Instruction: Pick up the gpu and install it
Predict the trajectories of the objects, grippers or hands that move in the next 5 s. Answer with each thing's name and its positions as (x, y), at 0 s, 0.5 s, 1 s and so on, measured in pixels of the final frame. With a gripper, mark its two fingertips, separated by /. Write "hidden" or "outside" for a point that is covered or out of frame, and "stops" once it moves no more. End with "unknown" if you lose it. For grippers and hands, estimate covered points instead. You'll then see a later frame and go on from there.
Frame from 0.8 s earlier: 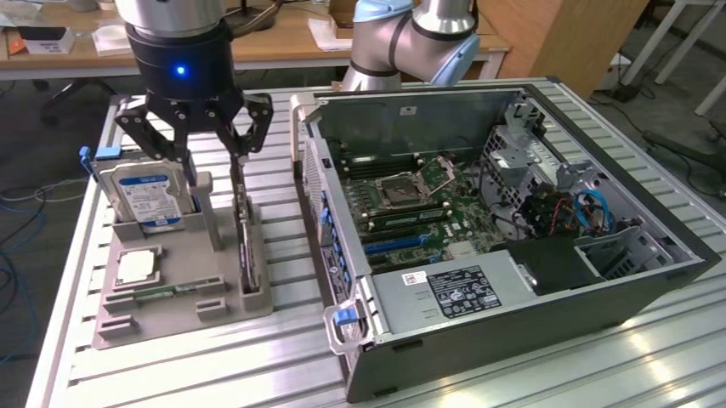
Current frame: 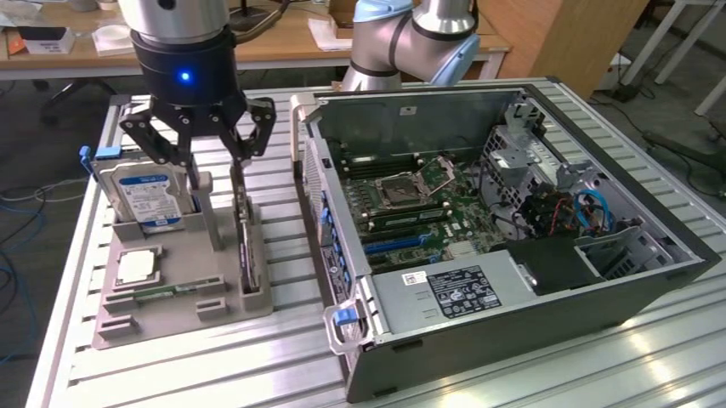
gripper: (239, 184)/(200, 188) (241, 186)/(201, 190) (242, 189)/(202, 193) (243, 191)/(204, 195) (243, 194)/(204, 198) (245, 202)/(206, 206) (247, 210)/(208, 215) (248, 212)/(210, 217) (250, 214)/(212, 218) (251, 216)/(214, 221) (253, 219)/(215, 224)

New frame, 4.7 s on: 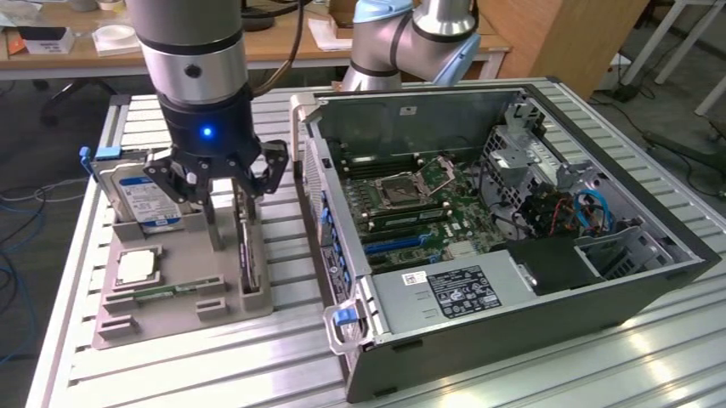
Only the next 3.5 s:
gripper: (252, 218)/(214, 222) (253, 221)/(216, 225) (254, 223)/(217, 228) (254, 226)/(218, 230) (255, 228)/(218, 233) (256, 231)/(219, 235) stops

